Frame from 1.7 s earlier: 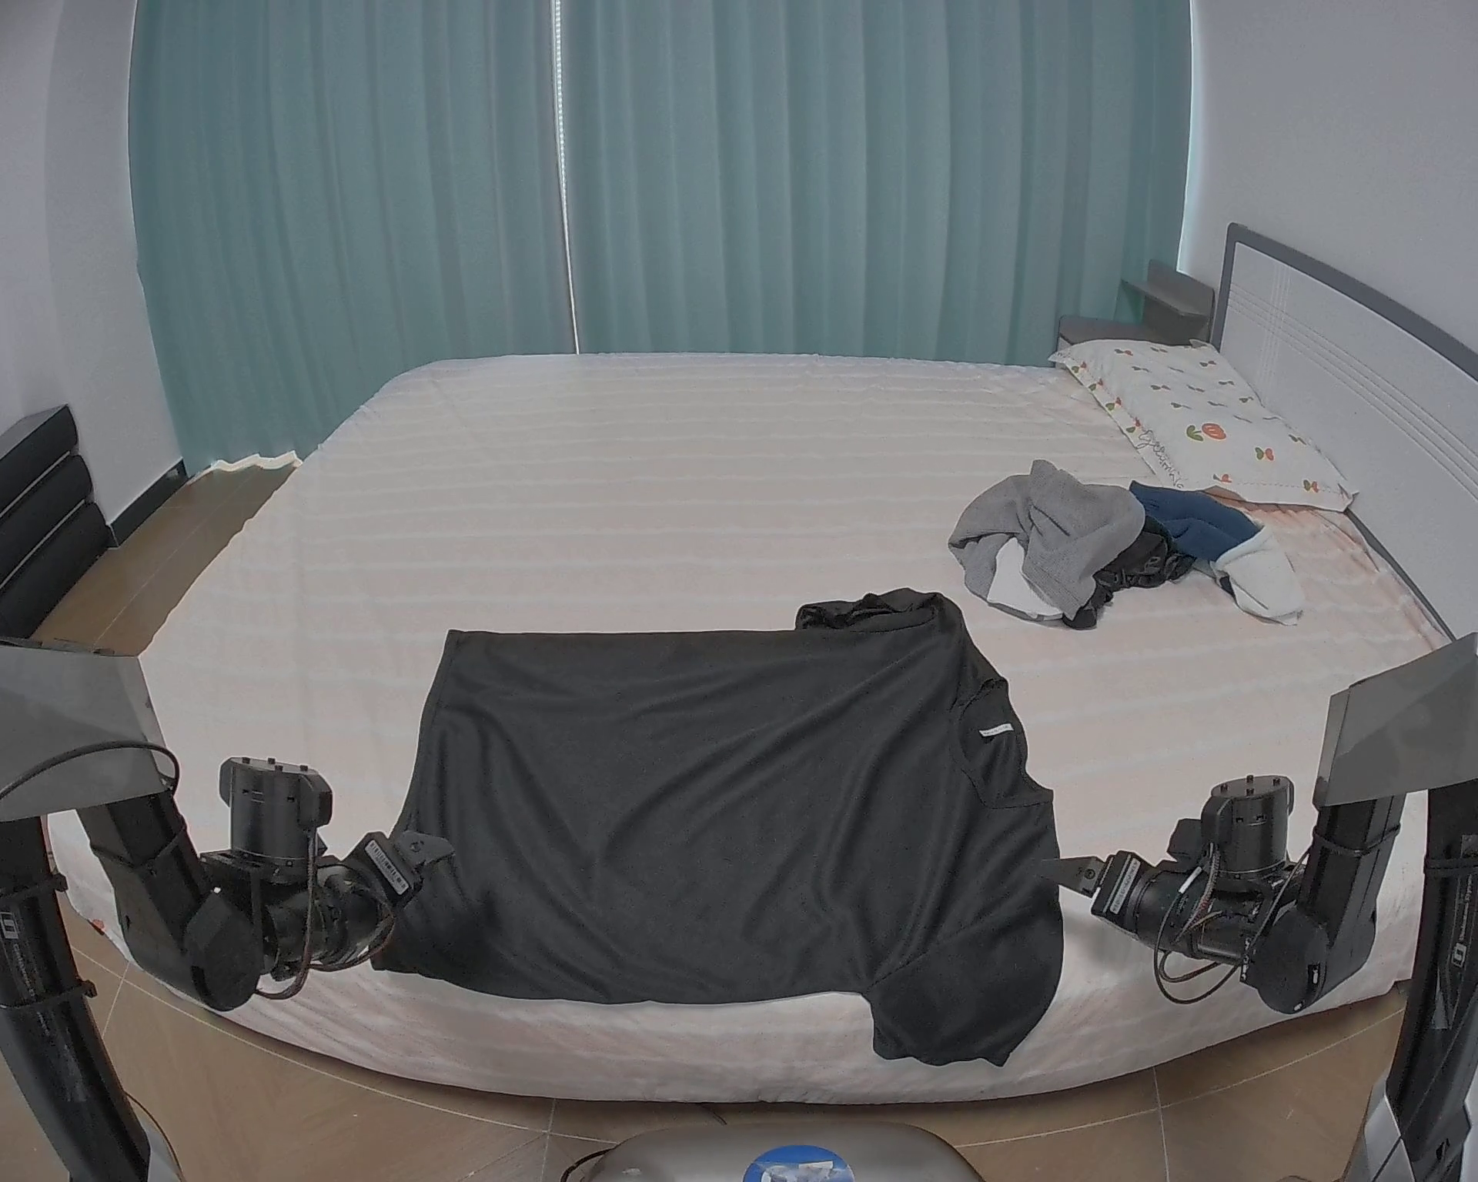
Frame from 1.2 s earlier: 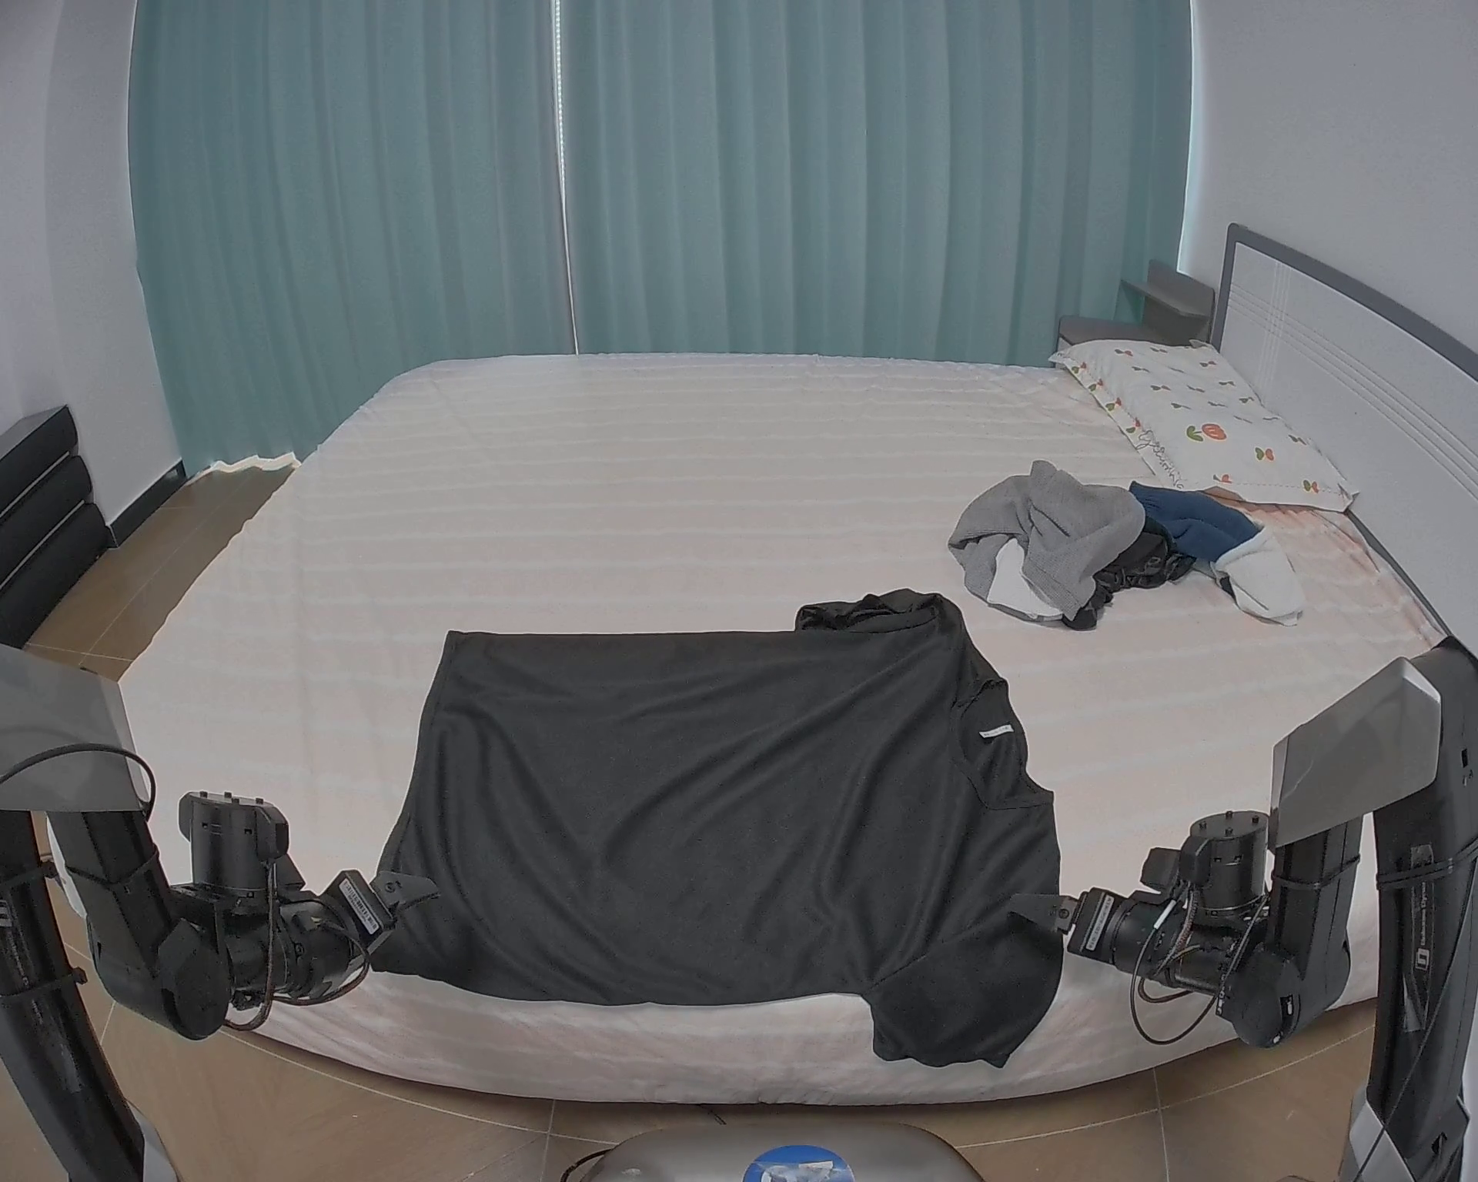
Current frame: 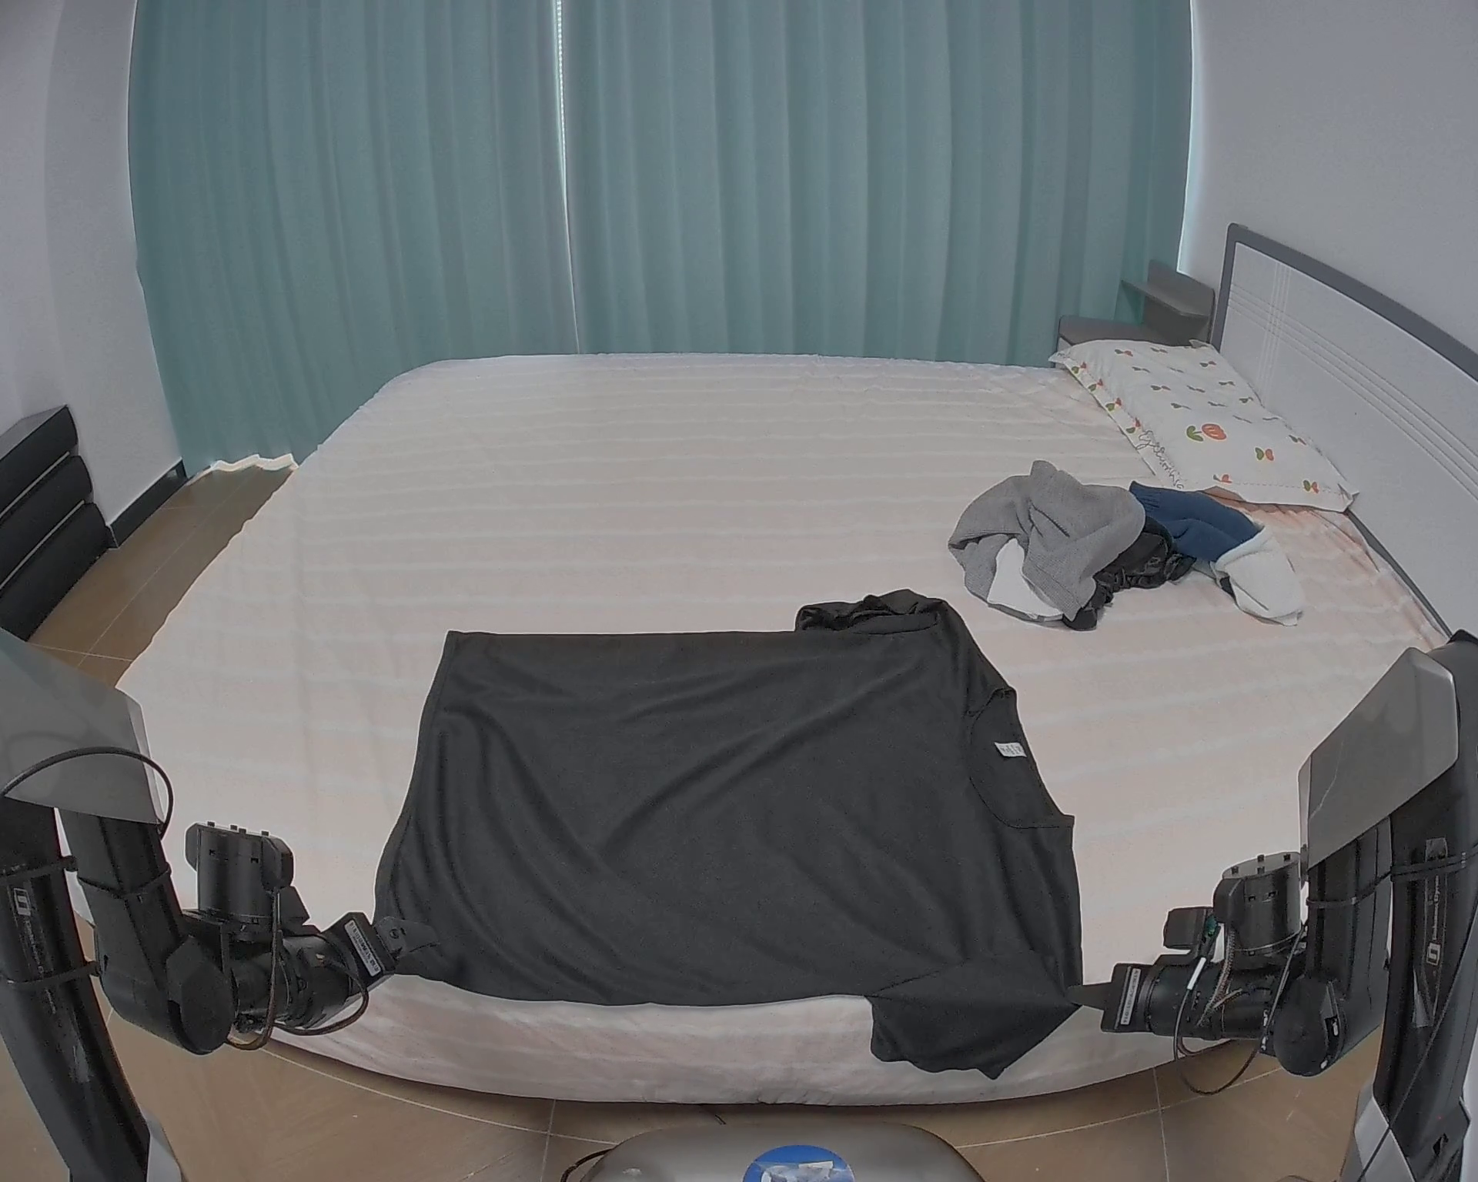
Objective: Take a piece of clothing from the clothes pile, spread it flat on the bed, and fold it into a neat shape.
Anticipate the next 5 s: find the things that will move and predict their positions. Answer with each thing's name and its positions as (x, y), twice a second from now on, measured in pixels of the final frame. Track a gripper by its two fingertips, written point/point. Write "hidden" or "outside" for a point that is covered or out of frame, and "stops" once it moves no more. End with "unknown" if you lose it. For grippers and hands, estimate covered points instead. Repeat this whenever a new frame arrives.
robot's left gripper: (361, 987)/(432, 938) (355, 994)/(430, 952) (366, 979)/(447, 950) (398, 972)/(403, 970) (376, 981)/(381, 978) (371, 950)/(375, 948) (378, 902)/(382, 899) (391, 900)/(394, 897) stops
robot's right gripper: (1073, 986)/(1077, 986) (1084, 981)/(1088, 981) (1083, 972)/(1087, 973) (1084, 969)/(1087, 969) (1088, 961)/(1092, 962) (1092, 932)/(1095, 933) (1079, 861)/(1082, 862) (1038, 847)/(1077, 864) (1023, 874)/(1082, 882) (1006, 907)/(1065, 906) (1043, 874)/(1100, 877)

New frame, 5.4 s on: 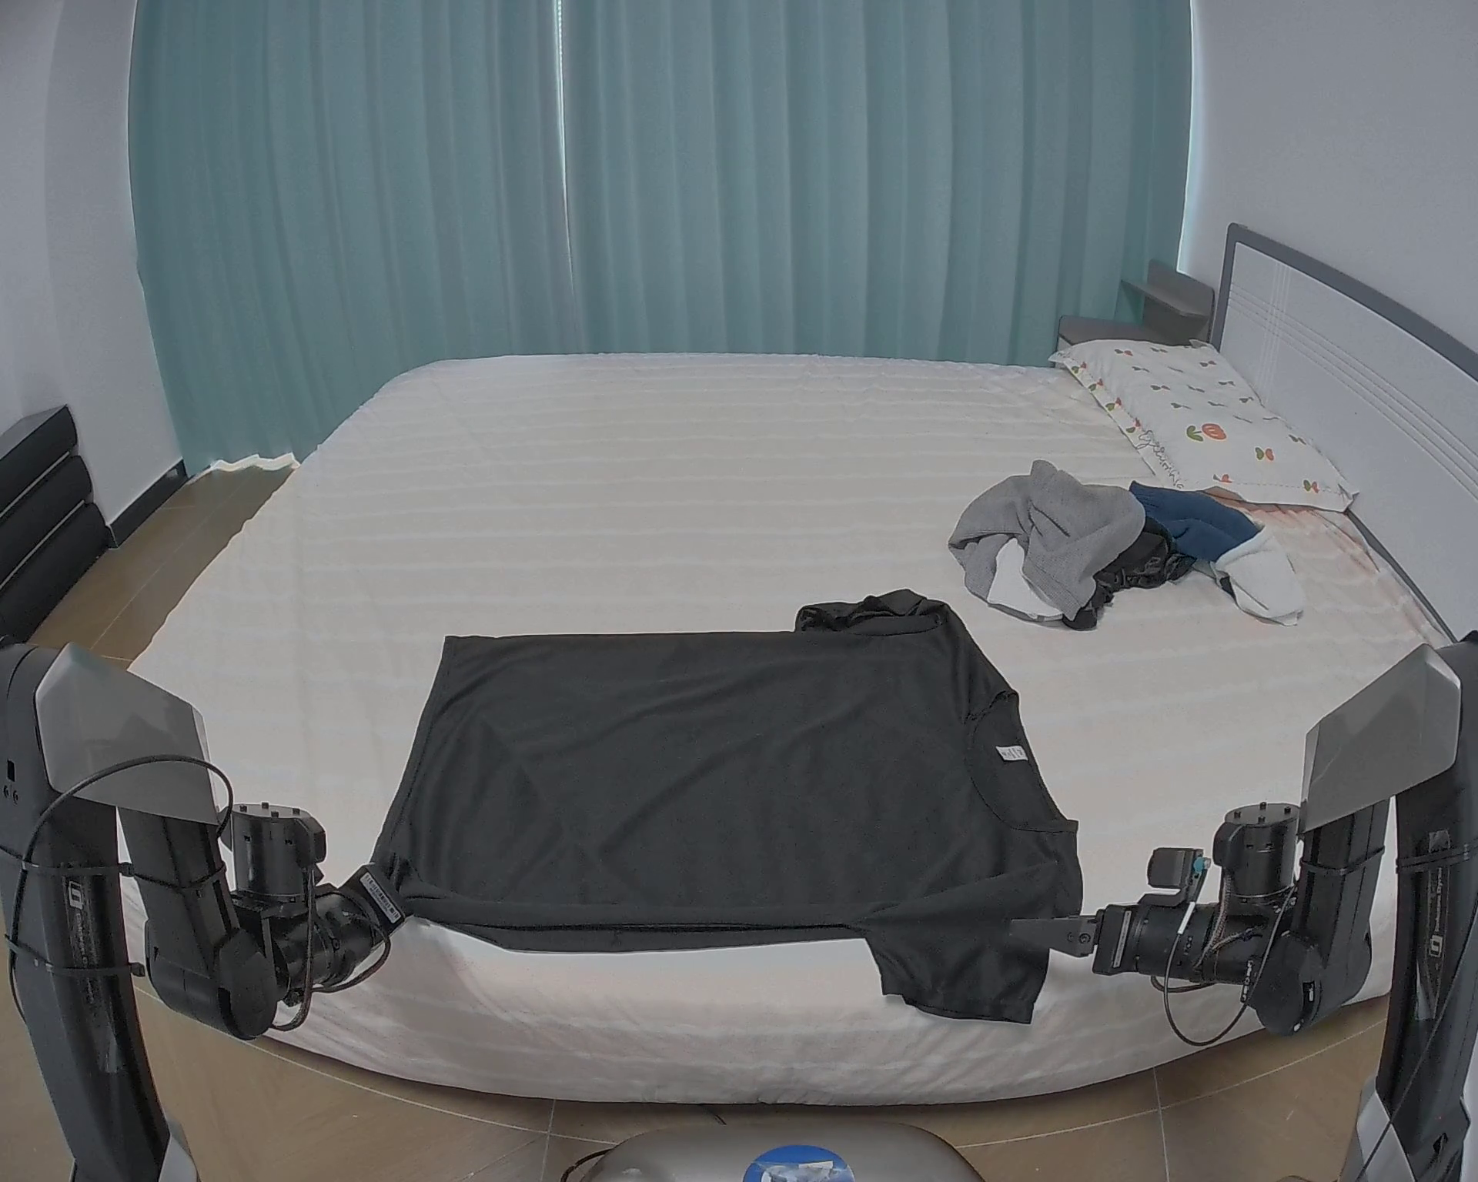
black T-shirt: (739, 792) (739, 792) (739, 794) (739, 800) (738, 807) (734, 814) (734, 823) (732, 843) (731, 863) (730, 876) (731, 846)
robot's left gripper: (396, 907)/(399, 904) (396, 907)/(399, 904) (396, 907)/(399, 904) (389, 916)/(393, 913) (366, 931)/(371, 929) (365, 952)/(370, 950) (365, 967)/(370, 965) (362, 991)/(367, 989) (360, 1029)/(365, 1028) (352, 1057)/(357, 1057) (343, 960)/(348, 958)
robot's right gripper: (1016, 915)/(1073, 912) (995, 919)/(1052, 914) (1042, 923)/(1045, 923) (1067, 952)/(1069, 951) (1078, 979)/(1081, 978) (1080, 976)/(1083, 975) (1089, 1011)/(1092, 1010) (1101, 1031)/(1105, 1031) (1112, 1042)/(1115, 1042) (1123, 1059)/(1126, 1059) (1125, 964)/(1129, 964)

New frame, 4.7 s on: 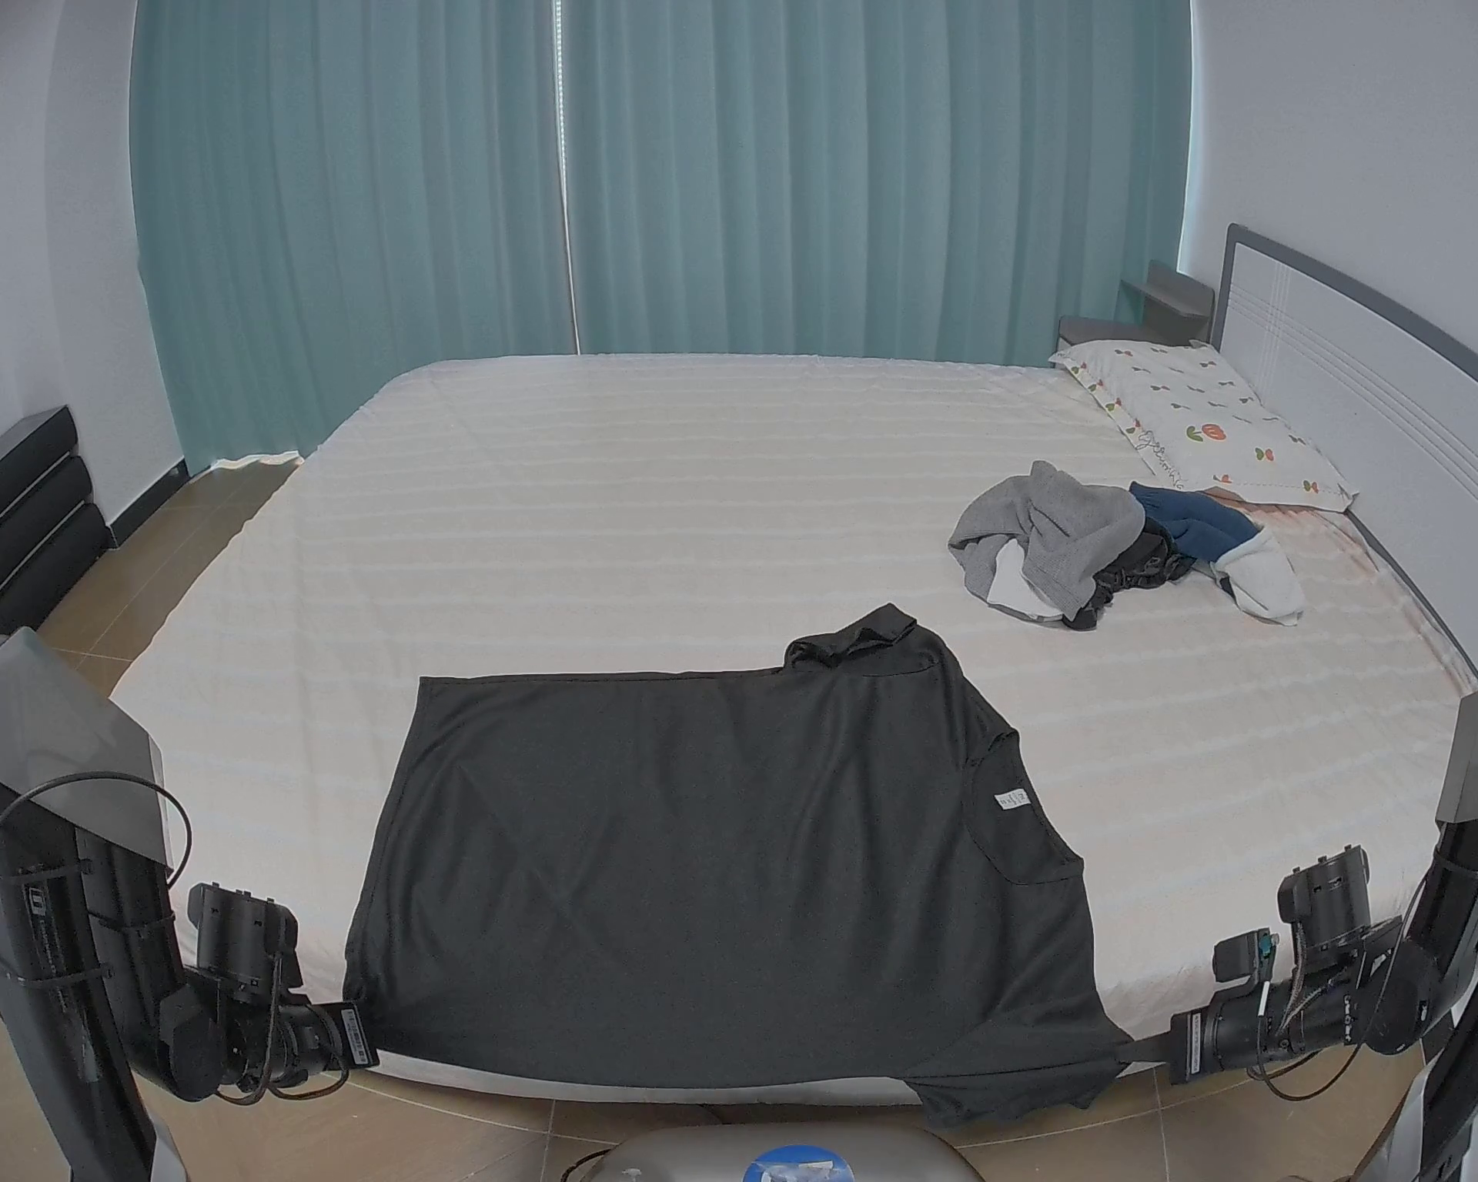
black T-shirt: (730, 880) (732, 824) (730, 820) (730, 819) (730, 813) stops
robot's left gripper: (349, 1039)/(354, 1039) (340, 909)/(344, 907) (324, 897)/(329, 894) (329, 889)/(333, 887) (349, 847)/(354, 844) (367, 846)/(371, 843) (363, 861)/(367, 858) (347, 876)/(351, 873) (338, 875)/(342, 872) (364, 828)/(368, 825) (394, 818)/(398, 816)
robot's right gripper: (1124, 1046)/(1128, 1045) (1128, 912)/(1132, 912) (1129, 897)/(1133, 897) (1125, 883)/(1128, 883) (1085, 833)/(1089, 834) (1065, 801)/(1069, 802) (1092, 773)/(1096, 773) (1123, 803)/(1127, 804) (1137, 813)/(1140, 813) (1091, 779)/(1095, 780) (1050, 780)/(1054, 780)

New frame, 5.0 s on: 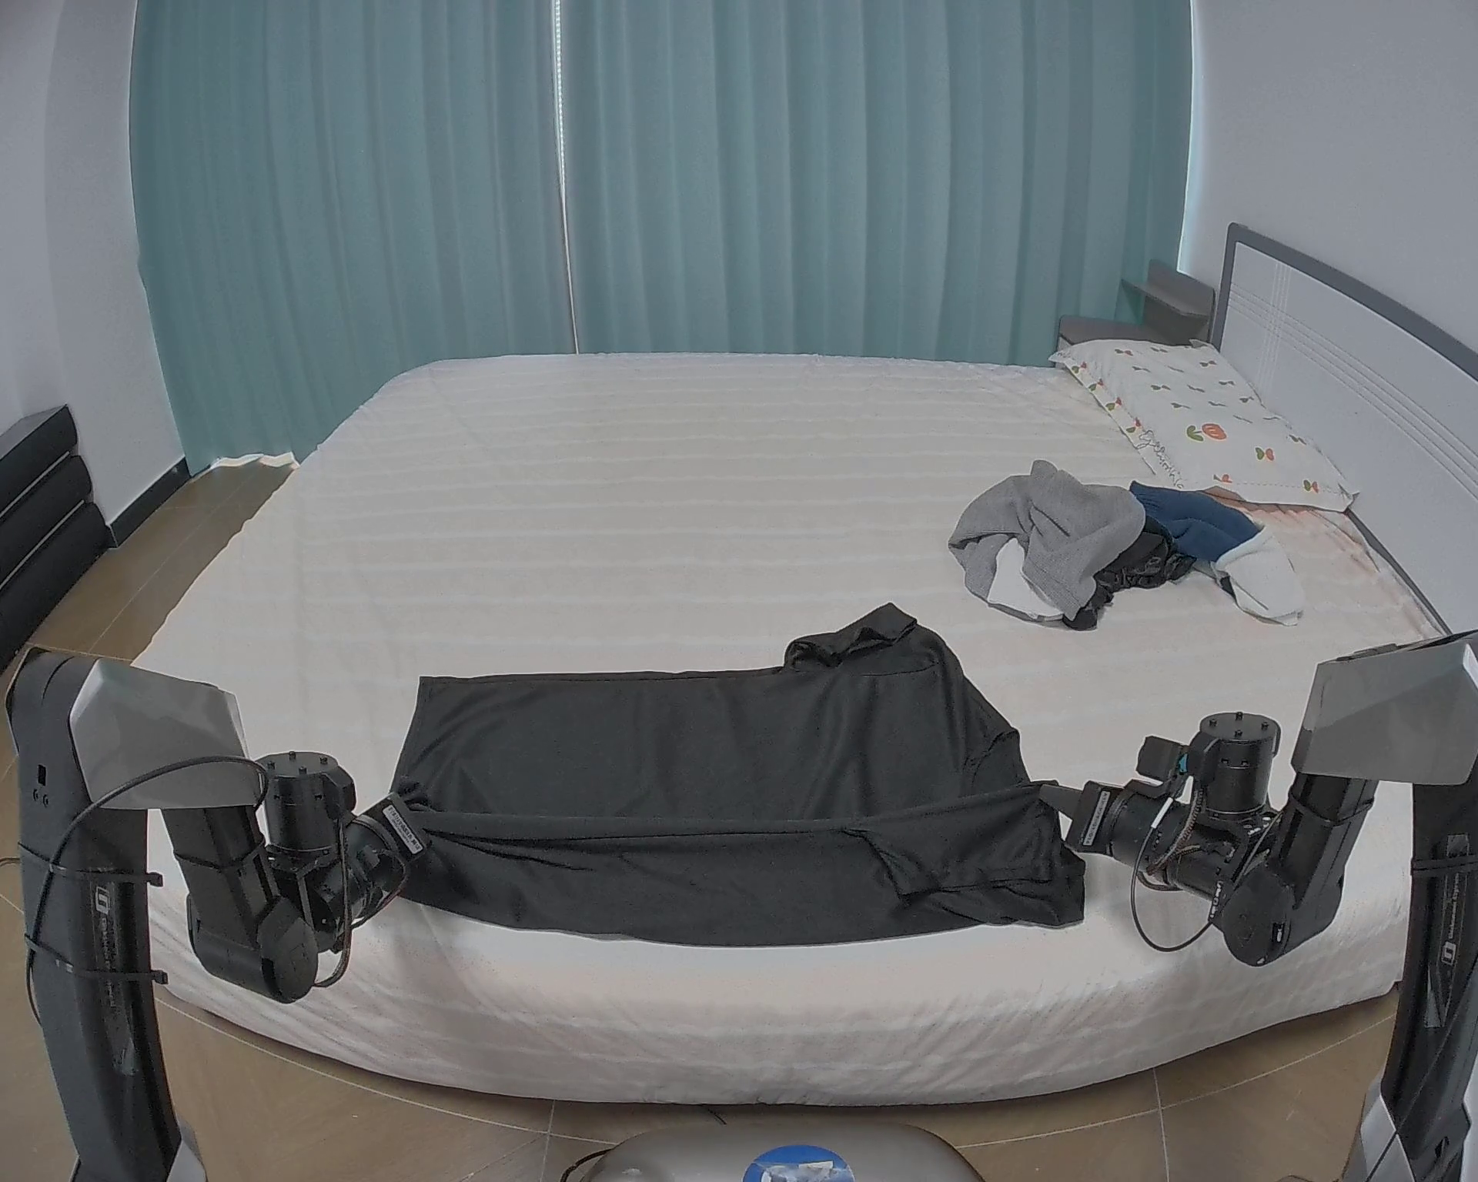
black T-shirt: (732, 803) (730, 813) (729, 823) (727, 833) (726, 841) stops
robot's left gripper: (394, 818)/(398, 816) (371, 840)/(438, 793) (344, 827)/(401, 760) (358, 837)/(414, 769) (362, 873)/(430, 811) (377, 860)/(429, 817) (378, 836)/(382, 832) (358, 849)/(363, 845) stops
robot's right gripper: (1050, 780)/(1054, 780) (1007, 771)/(1067, 791) (1047, 754)/(1080, 817) (1042, 784)/(1074, 848) (1037, 792)/(1072, 853) (1032, 800)/(1068, 859) (1029, 796)/(1069, 853) (1008, 808)/(1067, 844) (970, 803)/(1033, 826) (956, 809)/(1016, 829) (996, 818)/(1000, 819)

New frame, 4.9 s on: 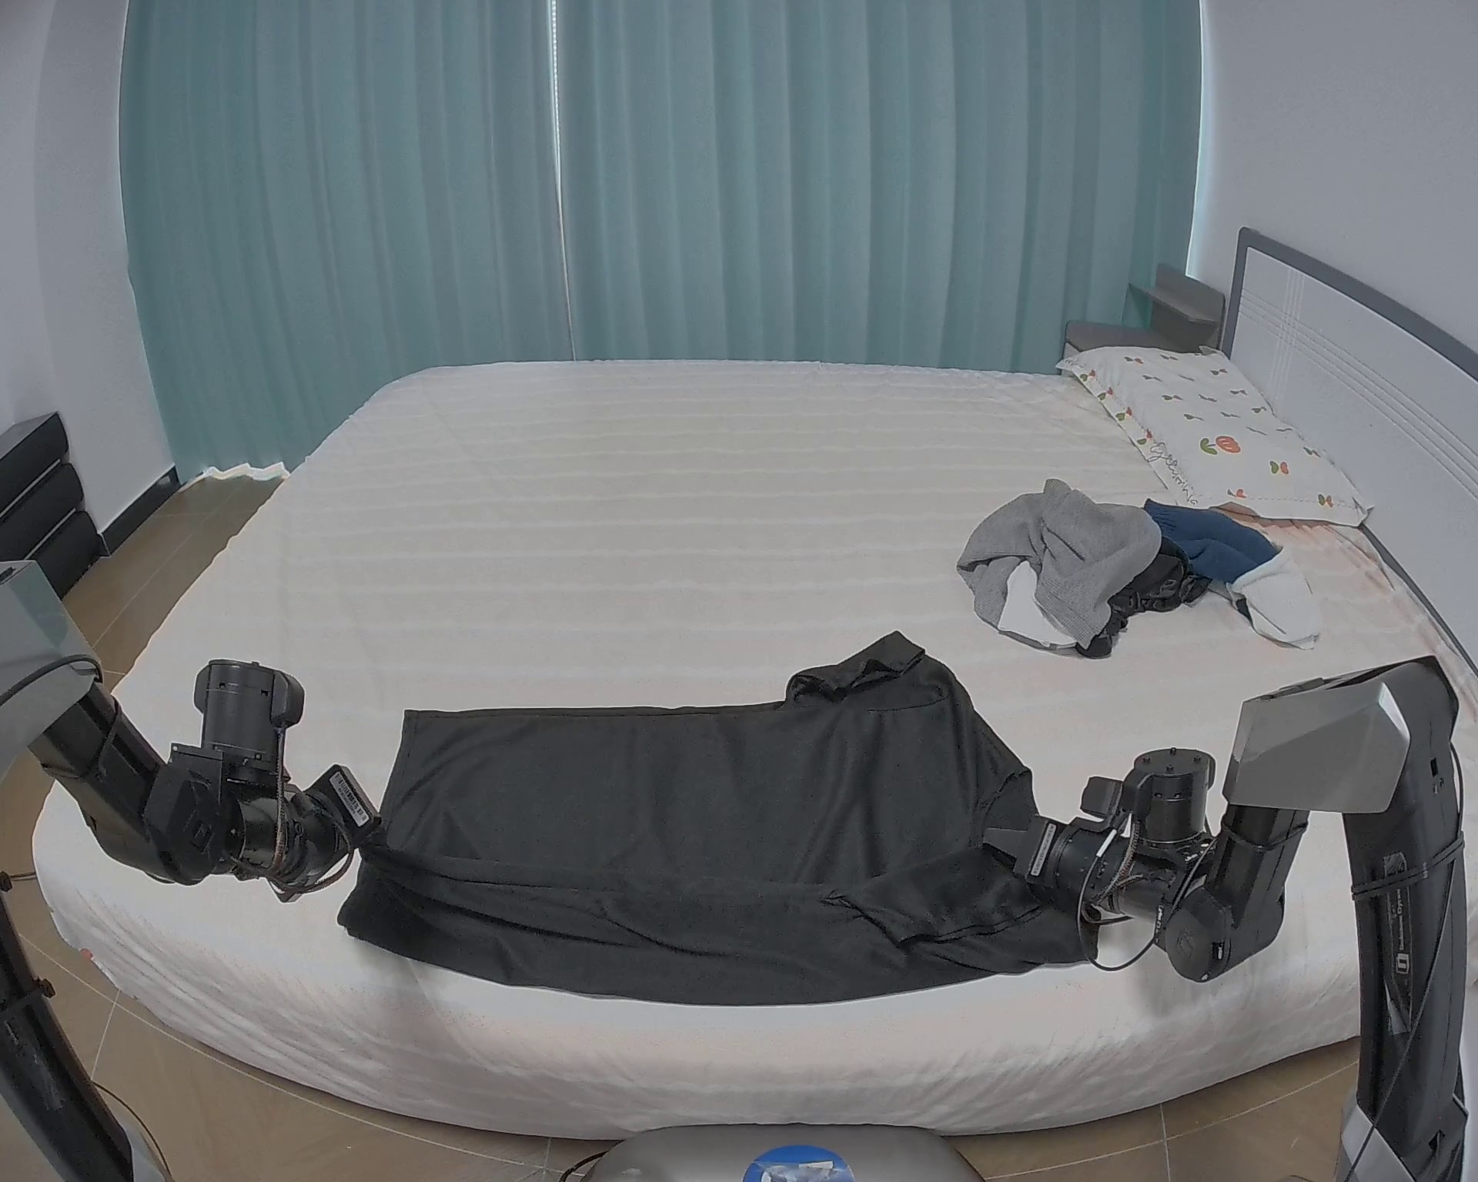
robot's left gripper: (360, 841)/(364, 837) (360, 843)/(364, 839) (360, 843)/(364, 839) (362, 847)/(367, 843) (361, 847)/(366, 843) (350, 852)/(355, 849) (313, 892)/(319, 890) (306, 915)/(312, 914) (296, 951)/(302, 950) (306, 906)/(312, 904) (343, 874)/(349, 871)
robot's right gripper: (992, 823)/(995, 825) (1010, 822)/(1013, 823) (963, 809)/(1021, 828) (990, 832)/(995, 833) (1015, 821)/(1018, 821) (1078, 809)/(1081, 810) (1135, 844)/(1137, 845) (1139, 881)/(1142, 882) (1150, 918)/(1153, 919) (1130, 863)/(1133, 864) (1092, 820)/(1095, 820)

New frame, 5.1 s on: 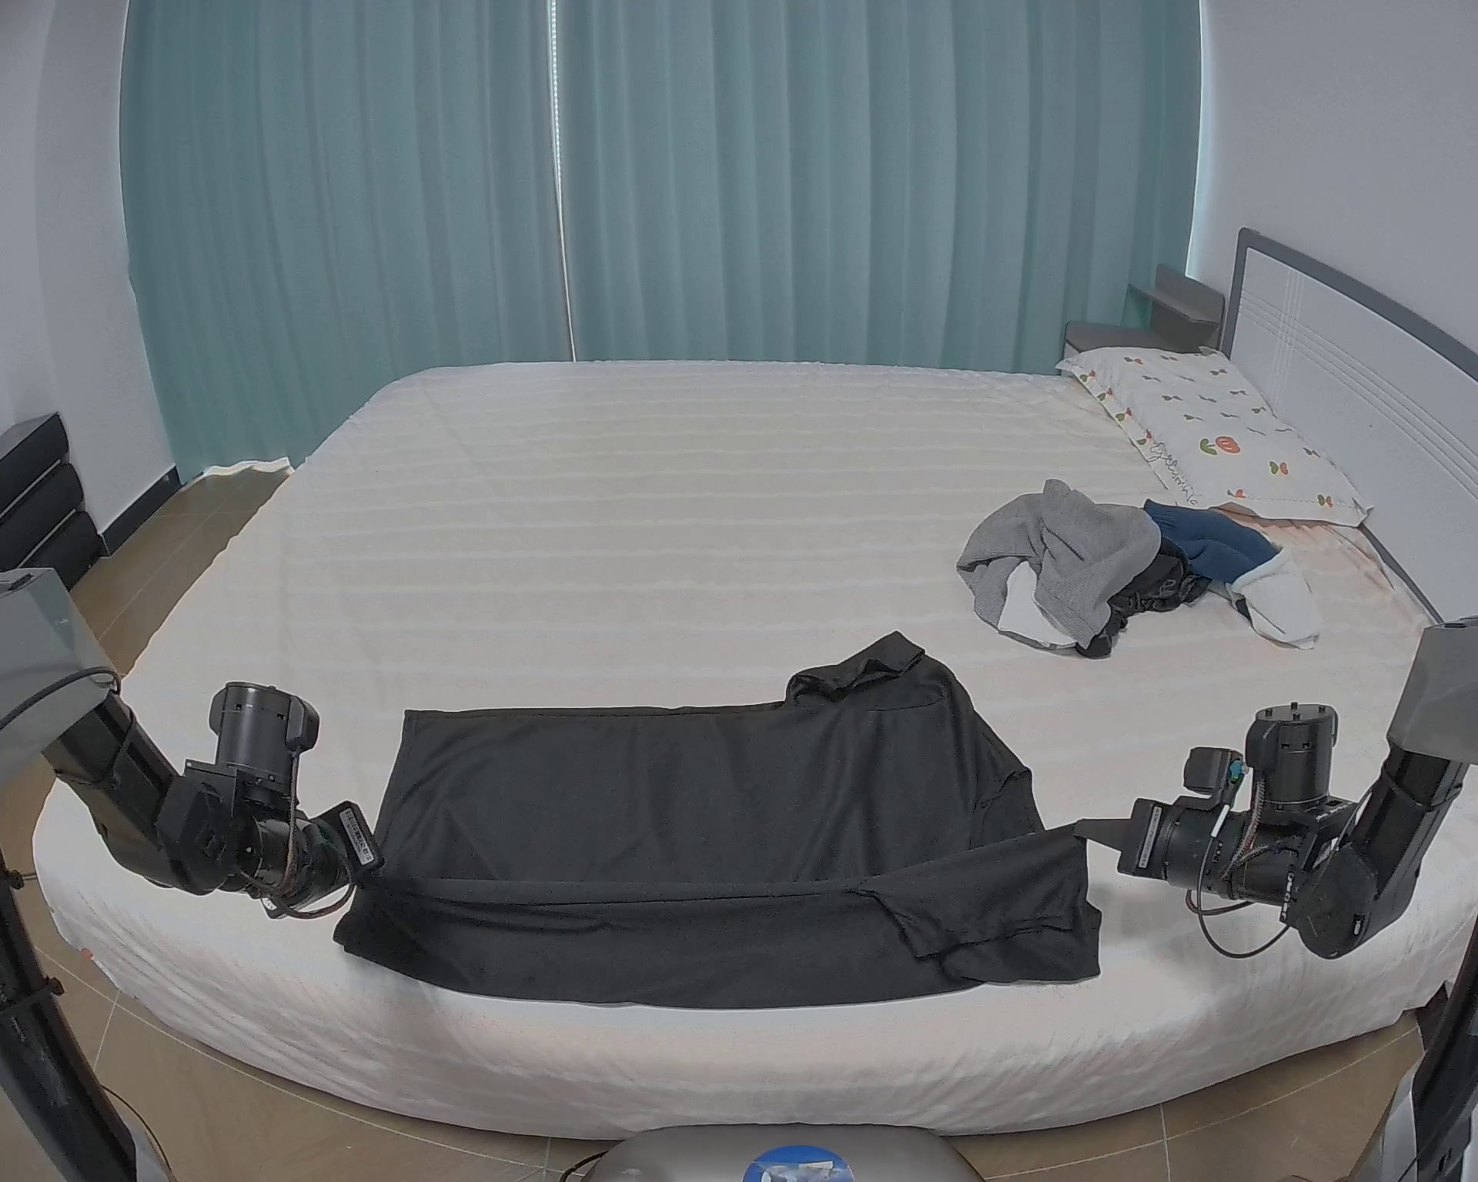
black T-shirt: (725, 852) (725, 850) (725, 850) (732, 850) (739, 850) (752, 852) (760, 861) (760, 874) (760, 889) stops
robot's left gripper: (350, 871)/(355, 868) (376, 872)/(381, 869) (366, 884)/(414, 850) (345, 886)/(419, 828) (336, 868)/(399, 797) (341, 863)/(401, 788) (358, 855)/(418, 778) (364, 846)/(420, 764) (365, 836)/(421, 754) (382, 771)/(442, 699) (425, 744)/(486, 686)
robot's right gripper: (1084, 815)/(1088, 816) (1052, 809)/(1056, 810) (1031, 808)/(1046, 812) (1033, 754)/(1069, 811) (1053, 760)/(1081, 824) stops

